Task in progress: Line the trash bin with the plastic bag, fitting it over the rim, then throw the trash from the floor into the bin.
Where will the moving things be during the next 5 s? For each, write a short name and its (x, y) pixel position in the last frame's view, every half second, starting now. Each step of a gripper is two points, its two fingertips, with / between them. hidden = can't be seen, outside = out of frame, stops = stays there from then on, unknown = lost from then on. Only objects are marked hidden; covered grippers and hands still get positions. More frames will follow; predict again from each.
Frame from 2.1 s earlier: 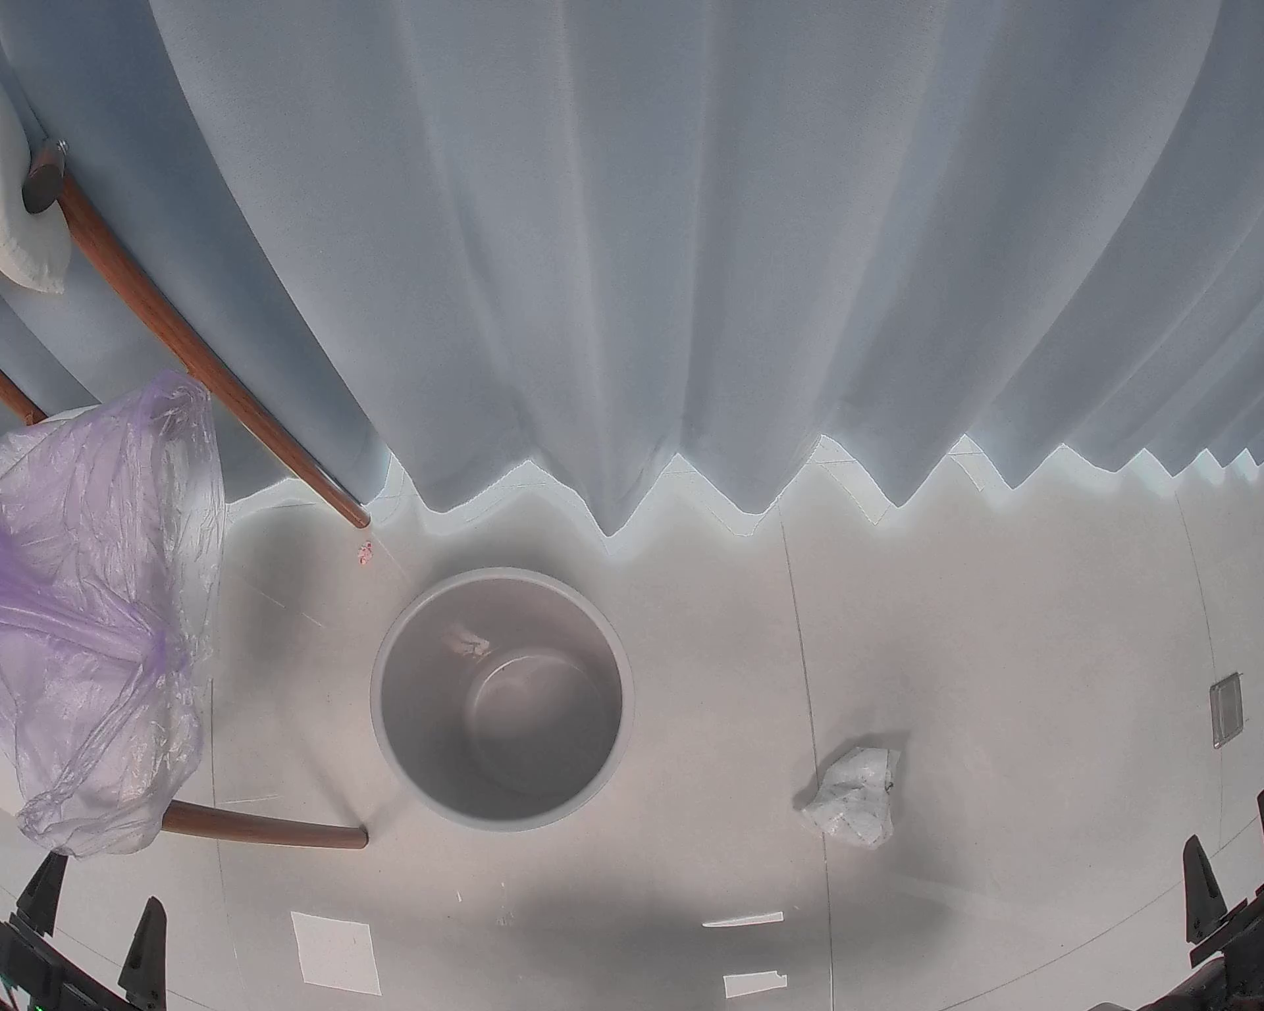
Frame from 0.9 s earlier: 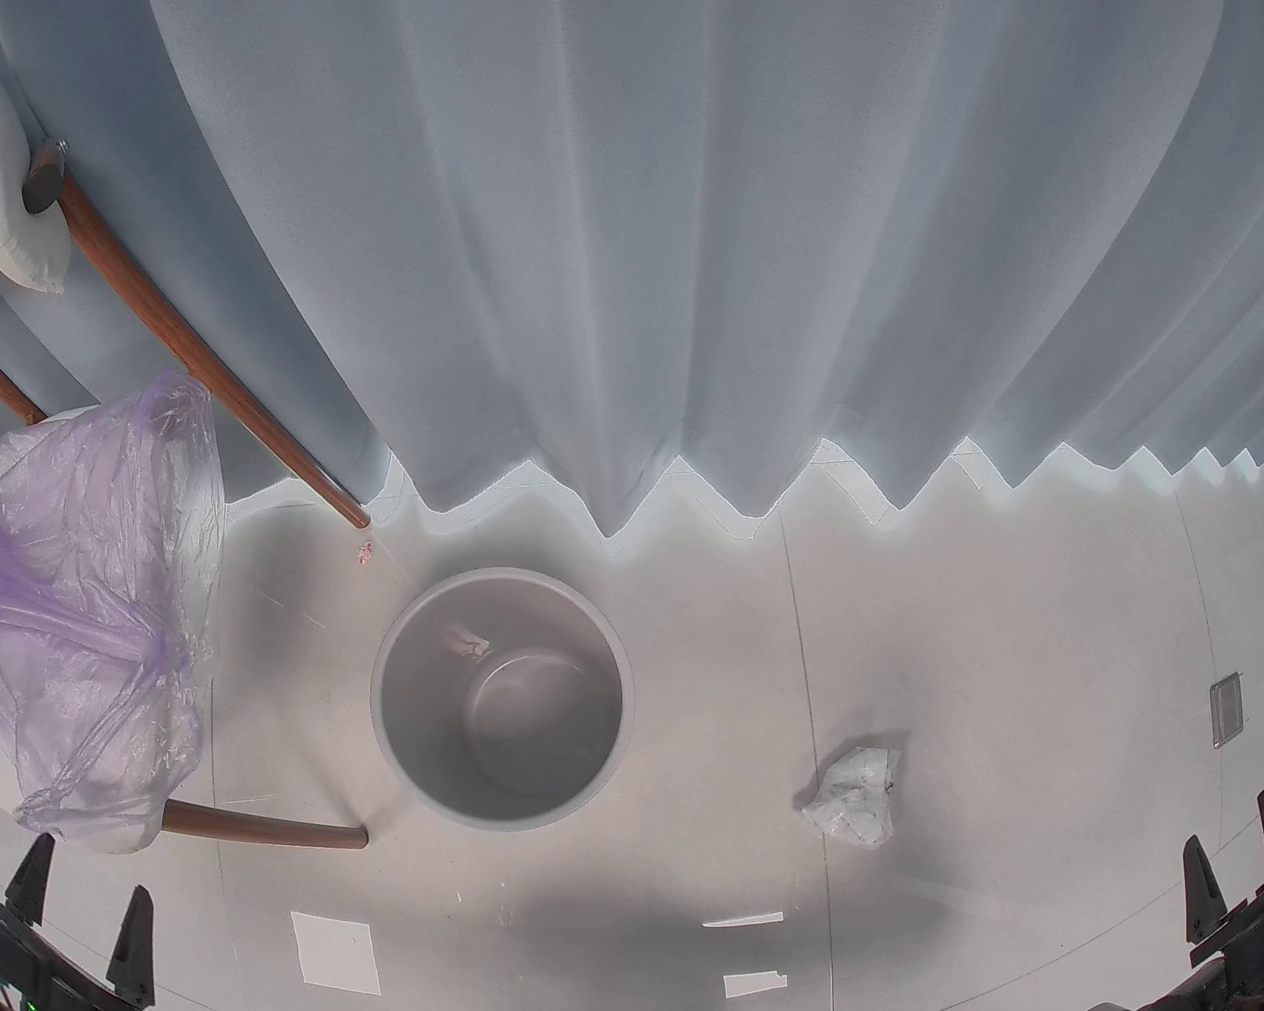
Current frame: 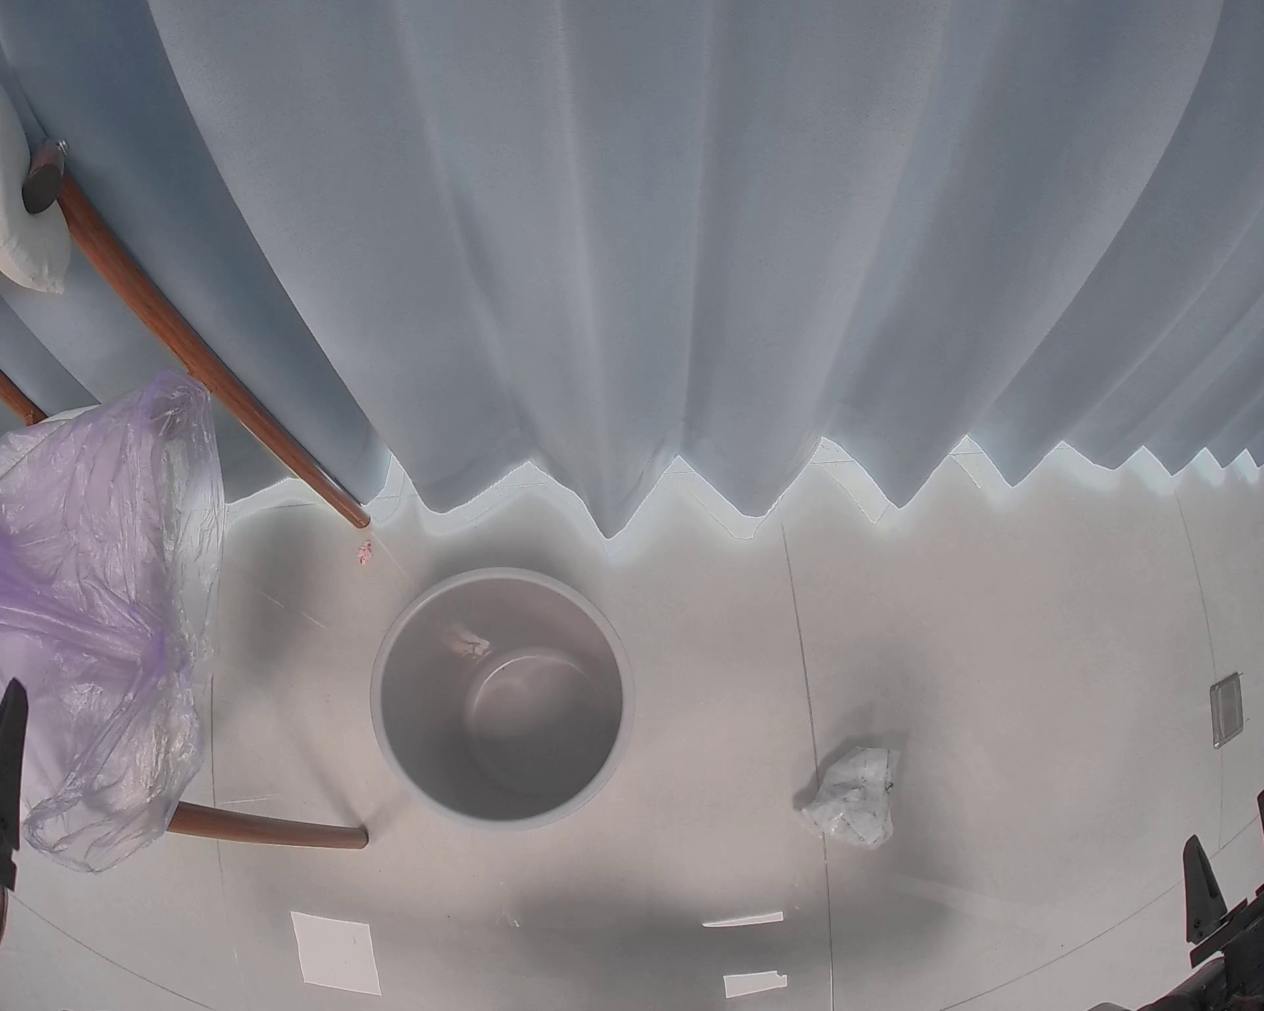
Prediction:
purple plastic bag: (99, 620) (99, 620) (99, 620) (99, 620) (99, 620) (96, 615) (88, 600) (90, 575) (129, 563) (186, 563) (286, 622)
robot's left gripper: outside/(18, 687) outside/(95, 631) (66, 512)/(164, 610) (111, 549)/(201, 660) (130, 539)/(216, 640) (130, 548)/(216, 648) (133, 574)/(172, 615) (133, 558)/(138, 561) (160, 557)/(164, 558) (204, 598)/(206, 600) (313, 808)/(314, 817)

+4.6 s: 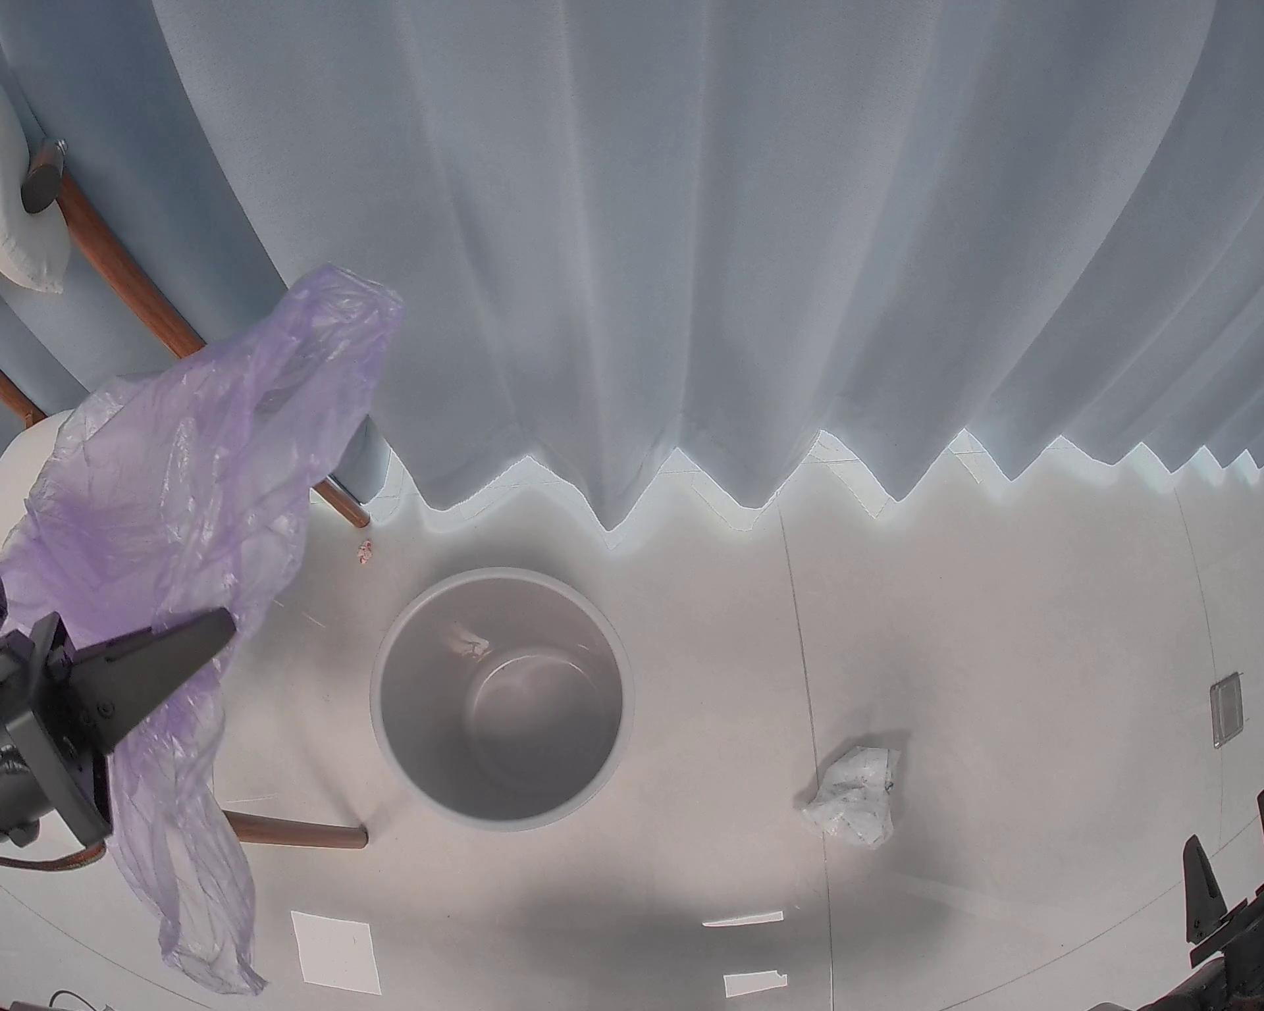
purple plastic bag: (197, 563) (309, 637) (421, 701) (430, 721) (407, 725) (377, 693) (388, 652) (405, 624) (448, 679) (478, 705) (480, 708)
robot's left gripper: (223, 620)/(225, 623) (326, 862)/(326, 872) (322, 946)/(320, 958) (339, 864)/(338, 873) (335, 707)/(335, 712) (367, 618)/(367, 621) (357, 524)/(358, 527) (351, 628)/(352, 633) (388, 731)/(390, 737) (400, 720)/(403, 724) (436, 751)/(439, 755)

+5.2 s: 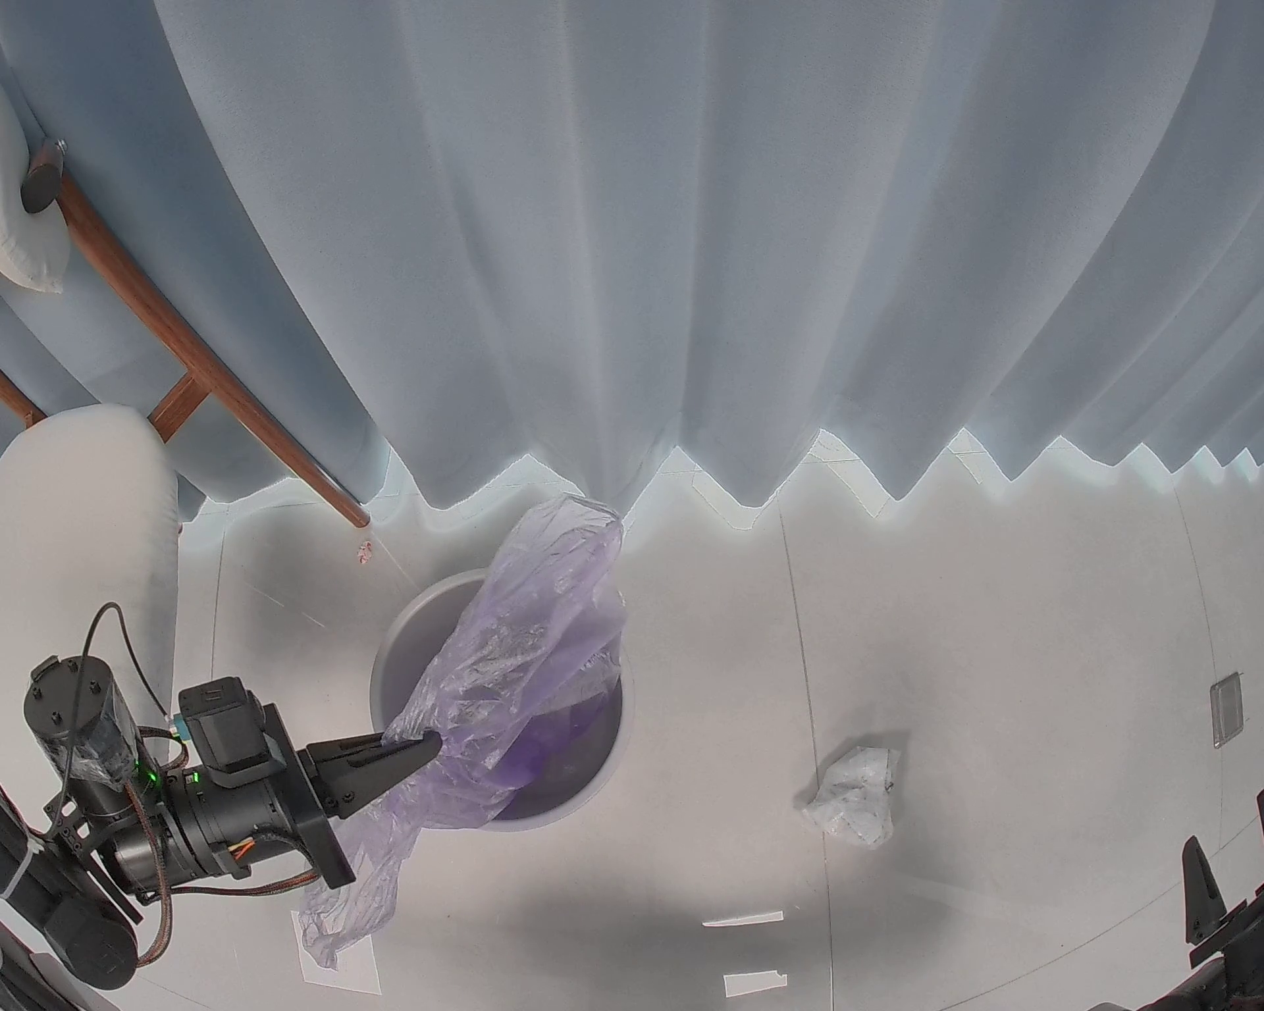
purple plastic bag: (484, 707) (484, 707) (470, 695) (450, 675) (488, 709) (509, 728) (517, 736) (526, 738) (539, 716) (552, 693) (561, 678)
robot's left gripper: (431, 737)/(435, 741) (421, 737)/(424, 741) (408, 717)/(412, 721) (389, 695)/(393, 699) (423, 727)/(427, 731) (474, 771)/(478, 775) (486, 780)/(491, 784) (491, 784)/(496, 788) (483, 776)/(502, 794) (415, 697)/(494, 747) (396, 724)/(476, 764)
robot's right gripper: (1193, 843)/(1260, 801) (1194, 842)/(1260, 801) outside (1223, 703)/(1217, 701) (1008, 734)/(1044, 736) (753, 702)/(837, 703) (613, 685)/(718, 698) (570, 681)/(620, 687) (625, 679)/(631, 680) (690, 581)/(695, 583) (712, 554)/(717, 556)

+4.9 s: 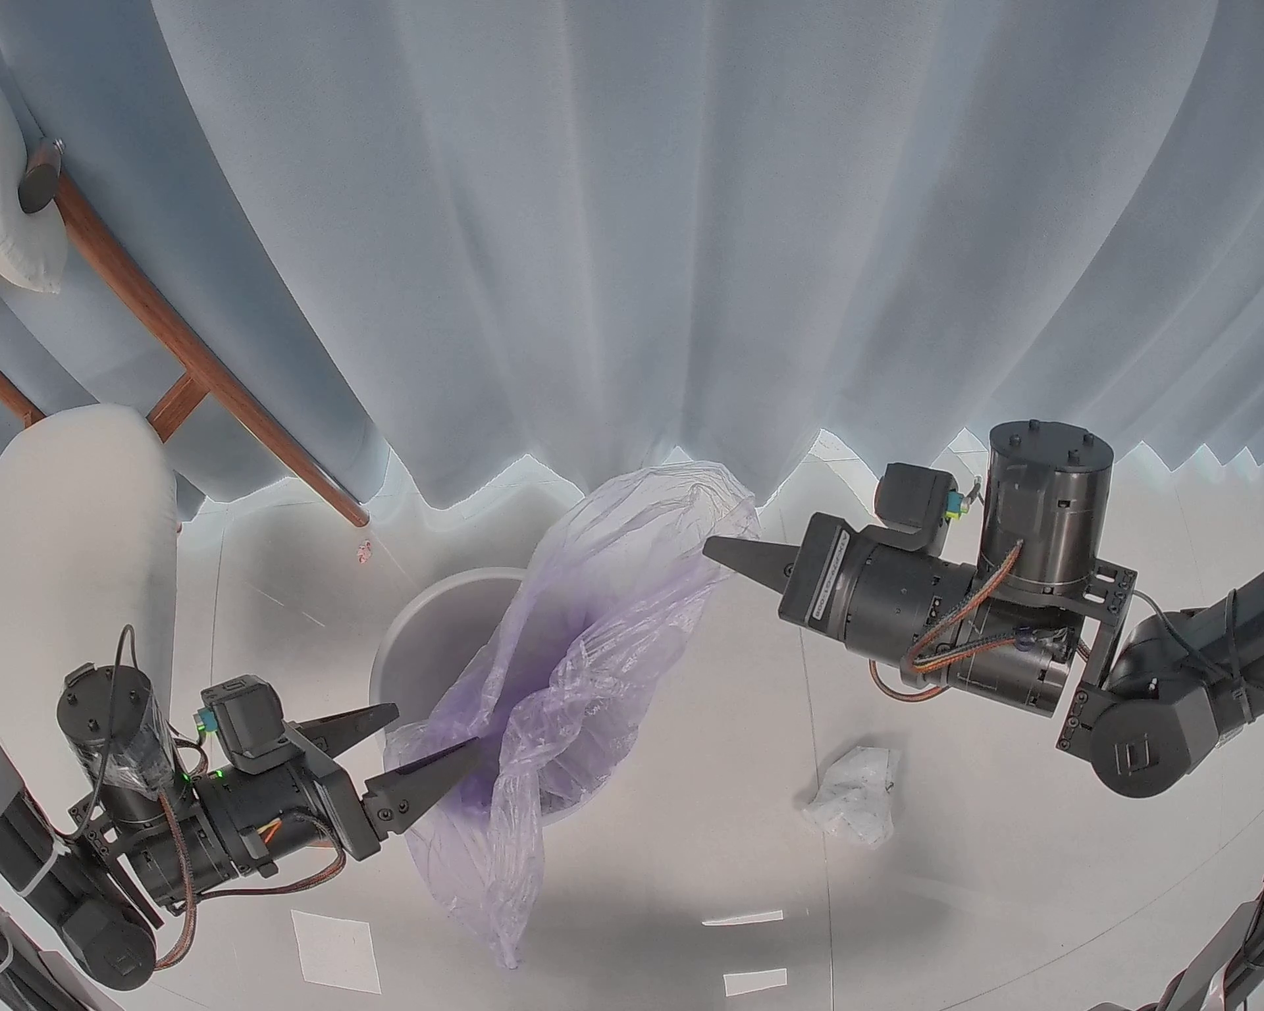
purple plastic bag: (563, 675) (553, 687) (540, 673) (507, 656) (464, 654) (450, 656) (484, 695) (470, 695) (491, 722) (512, 749) (544, 773)
gray round trash bin: (502, 697) (502, 697) (497, 698) (483, 700) (474, 702) (472, 703) (472, 703) (474, 705) (499, 723) (525, 740) (556, 750)
robot's left gripper: (395, 711)/(474, 747) (432, 772)/(470, 793) (459, 710)/(463, 712) (407, 623)/(411, 624) (344, 564)/(348, 565) (290, 544)/(293, 545) (288, 542)/(292, 543) (296, 544)/(300, 545) (300, 562)/(303, 562) (324, 589)/(327, 589) (411, 678)/(415, 679)
robot's right gripper: (714, 554)/(718, 557) (700, 573)/(705, 575) (676, 570)/(680, 571) (622, 576)/(627, 577) (559, 602)/(565, 603) (578, 650)/(675, 665) (672, 691)/(762, 684) (583, 691)/(672, 684) (516, 691)/(610, 686) (578, 724)/(592, 723) (680, 739)/(695, 737)

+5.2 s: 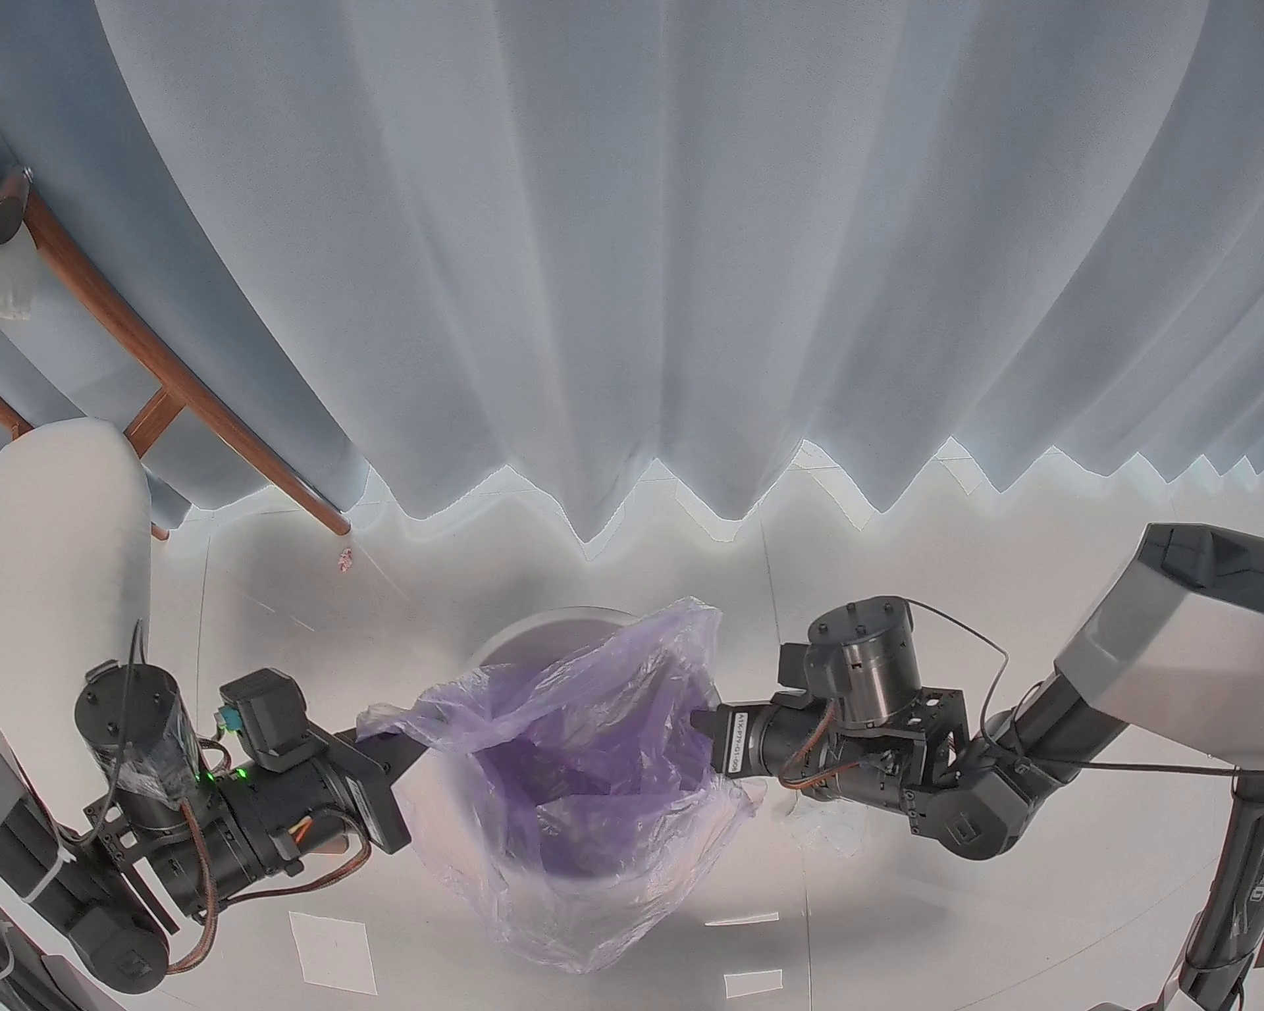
purple plastic bag: (573, 780) (593, 806) (593, 806) (601, 796) (613, 787) (613, 755) (608, 718) (607, 673) (611, 616) (601, 598) (597, 613)
gray round trash bin: (579, 742) (600, 750) (600, 750) (600, 750) (600, 750) (601, 721) (602, 685) (603, 653) stops
robot's left gripper: (440, 712)/(445, 713) (471, 753)/(475, 755) (468, 741)/(473, 743) (451, 673)/(455, 675) (435, 650)/(440, 652) (432, 650)/(437, 651) (451, 652)/(456, 652) (443, 614)/(447, 613) (474, 575)/(477, 573) (455, 583)/(458, 581) (455, 592)/(458, 590)
robot's right gripper: (697, 719)/(712, 718) (688, 743)/(776, 737) (696, 696)/(784, 690) (734, 657)/(822, 638) (722, 667)/(808, 644) (763, 652)/(768, 653) (743, 573)/(747, 575) (721, 509)/(725, 511) (743, 431)/(747, 433) (703, 440)/(765, 474) (757, 600)/(837, 629)

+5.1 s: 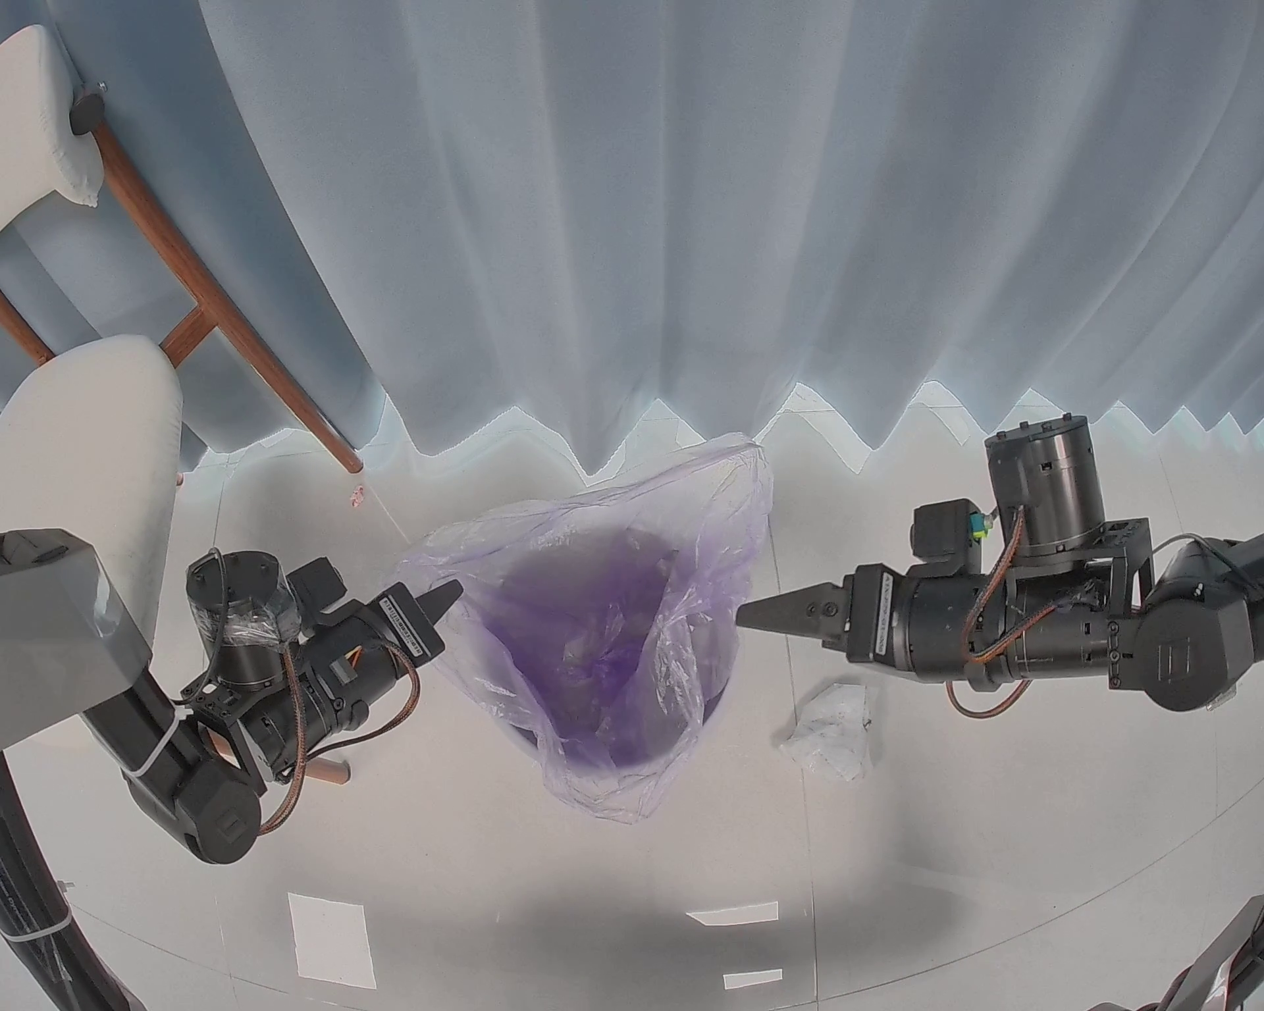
purple plastic bag: (596, 616) (600, 632) (600, 632) (591, 593) (584, 571) (590, 615) (595, 659) (604, 692) (613, 722) (613, 746) (616, 742)
robot's left gripper: (455, 592)/(458, 590) (466, 597)/(469, 596) (465, 594)/(468, 593) (440, 595)/(443, 593) (402, 727)/(406, 725) (401, 710)/(405, 708) (409, 779)/(413, 778) (424, 842)/(429, 843) (425, 819)/(429, 819) (428, 858)/(432, 859) (429, 831)/(433, 831)
robot's right gripper: (746, 623)/(830, 648) (634, 648)/(735, 660) (629, 678)/(716, 686) (783, 621)/(788, 622) (797, 537)/(802, 540) (784, 585)/(788, 587) (815, 690)/(820, 691) (813, 765)/(817, 765) (807, 757)/(811, 757) (807, 782)/(812, 781) (806, 760)/(811, 760)

